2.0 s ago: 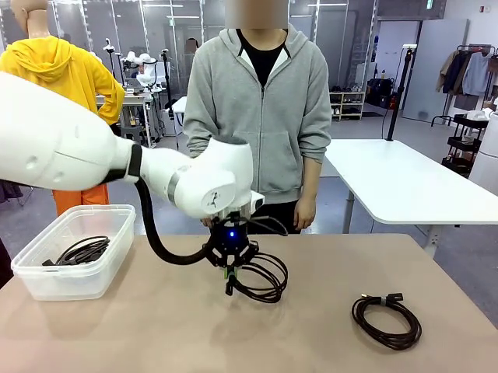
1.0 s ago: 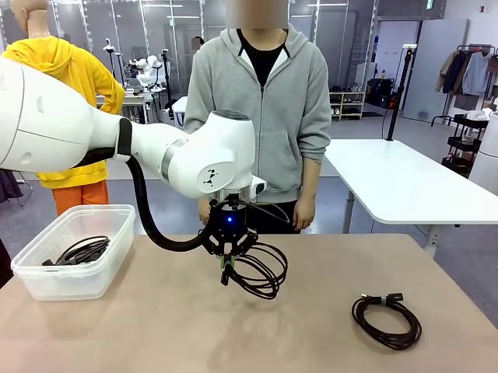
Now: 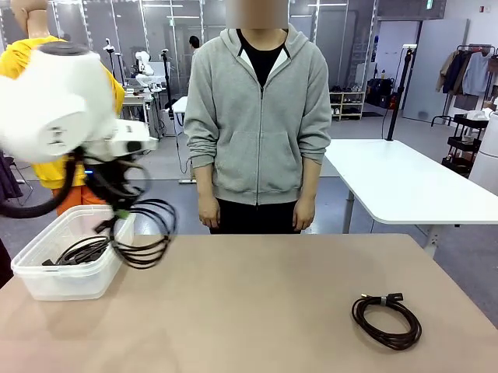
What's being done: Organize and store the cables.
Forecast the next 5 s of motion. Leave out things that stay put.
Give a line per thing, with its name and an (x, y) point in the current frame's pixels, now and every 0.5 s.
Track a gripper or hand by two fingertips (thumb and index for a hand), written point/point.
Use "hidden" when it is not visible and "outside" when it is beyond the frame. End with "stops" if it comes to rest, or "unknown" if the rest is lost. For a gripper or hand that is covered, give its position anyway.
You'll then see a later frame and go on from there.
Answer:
coiled black cable: (140, 234) (64, 221) (67, 218) (57, 208) (78, 221) (83, 242) stops
robot's left gripper: (122, 216)/(116, 213) (49, 204)/(42, 203) (51, 203)/(44, 202) (40, 198)/(33, 197) (62, 216)/(55, 216) (71, 220)/(45, 221) (72, 216)/(43, 216) stops

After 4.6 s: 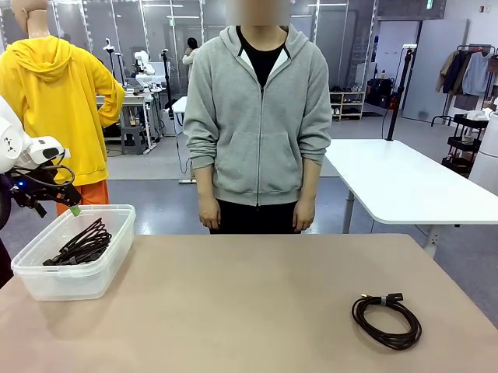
robot's left gripper: (75, 215)/(45, 215) (76, 214)/(46, 215) (69, 198)/(38, 195) (49, 221)/(23, 209) (46, 240)/(29, 221) stops
robot's right gripper: outside outside (495, 259)/outside (474, 239)/(489, 272) (435, 257)/(451, 291) (436, 255)/(452, 289) (407, 265)/(424, 297) (381, 277)/(391, 305) (386, 274)/(392, 301) (387, 283)/(390, 310) (384, 288)/(386, 312)

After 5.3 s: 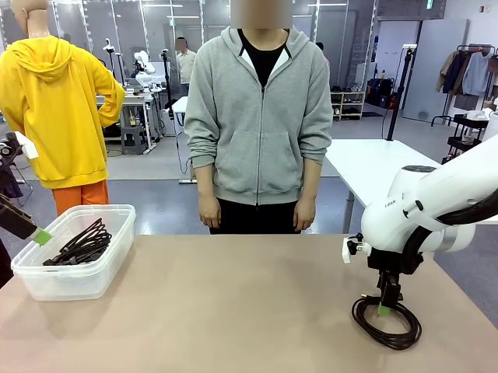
coiled black cable with grey strap: (387, 322) (387, 322) (387, 315) (367, 302) (342, 288) (279, 284) (243, 292) (235, 300) (237, 309) (238, 315) (238, 315)
hand on the left: (220, 221)/(217, 228) (220, 221)/(217, 228) (220, 222)/(217, 228) (220, 222)/(217, 228) (220, 222)/(217, 228) (220, 222)/(217, 228) (219, 222)/(216, 228) (217, 221)/(214, 228) (215, 220)/(211, 226) (209, 219)/(206, 225) (195, 217)/(192, 224)
hand on the right: (294, 225)/(297, 231) (294, 225)/(297, 231) (294, 225)/(297, 231) (294, 225)/(297, 231) (294, 225)/(297, 231) (294, 225)/(297, 231) (293, 224)/(296, 230) (291, 224)/(294, 230) (288, 224)/(291, 230) (283, 224)/(286, 230) (269, 223)/(272, 230)
robot's right gripper: (382, 297)/(382, 313) (383, 302)/(383, 309) (383, 299)/(383, 303) (390, 268)/(391, 273) (363, 263)/(364, 267) (271, 263)/(271, 268) (238, 268)/(237, 273) (236, 288)/(236, 292) (240, 286)/(237, 303) (239, 281)/(235, 301) (245, 267)/(239, 292)

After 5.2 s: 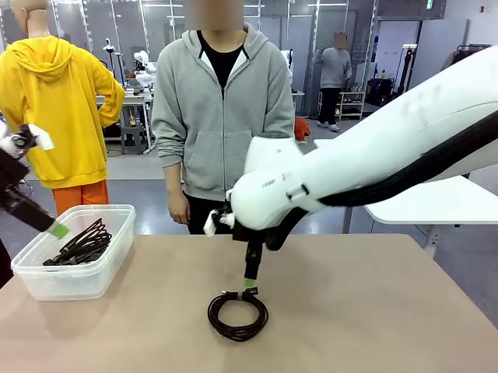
hand on the left: (189, 217)/(186, 224) (195, 220)/(192, 226) (208, 221)/(205, 228) (217, 224)/(214, 230) (217, 225)/(214, 232) (205, 225)/(202, 232) (196, 225)/(193, 232) stops
hand on the right: (263, 223)/(266, 229) (267, 222)/(270, 228) (281, 226)/(284, 232) (291, 228)/(294, 235) (293, 230)/(296, 236) (280, 228)/(283, 235) (270, 228)/(274, 234) (269, 228)/(272, 234) (271, 228)/(275, 234) stops
robot's left gripper: (64, 234)/(46, 216) (123, 228)/(107, 204) (177, 253)/(166, 227) (188, 268)/(181, 240) (188, 267)/(181, 240) (188, 268)/(181, 240) (216, 274)/(209, 248) (235, 282)/(228, 259) (235, 289)/(234, 263) (236, 297)/(237, 270) (243, 303)/(242, 277)
robot's right gripper: (255, 259)/(250, 283) (342, 239)/(348, 261) (441, 241)/(449, 264) outside stops

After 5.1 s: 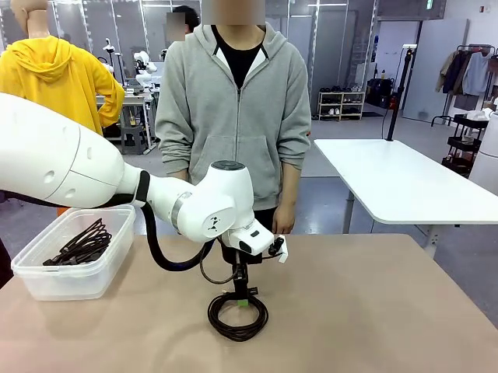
coiled black cable with grey strap: (238, 315) (238, 315) (240, 310) (237, 290) (228, 259) (221, 254) (174, 236) (99, 217) (78, 219) (73, 219) (58, 216)
robot's left gripper: (243, 303)/(243, 278) (242, 300)/(242, 293) (243, 298)/(242, 293) (236, 270)/(236, 266) (229, 242)/(229, 239) (230, 242)/(231, 239) (181, 215)/(183, 212) (103, 199)/(105, 195) (92, 204)/(94, 200) (87, 203)/(90, 199) (74, 201)/(76, 198)

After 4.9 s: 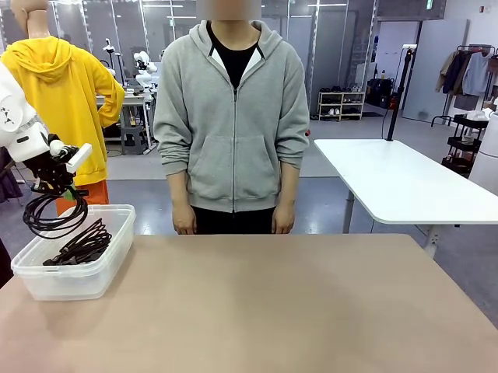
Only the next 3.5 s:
coiled black cable with grey strap: (56, 213) (68, 228) (78, 240) stops
robot's left gripper: (72, 199)/(74, 196) (83, 215)/(86, 211) (89, 233)/(91, 230) (89, 233)/(95, 225) (83, 235)/(96, 219) (81, 231)/(96, 214) stops

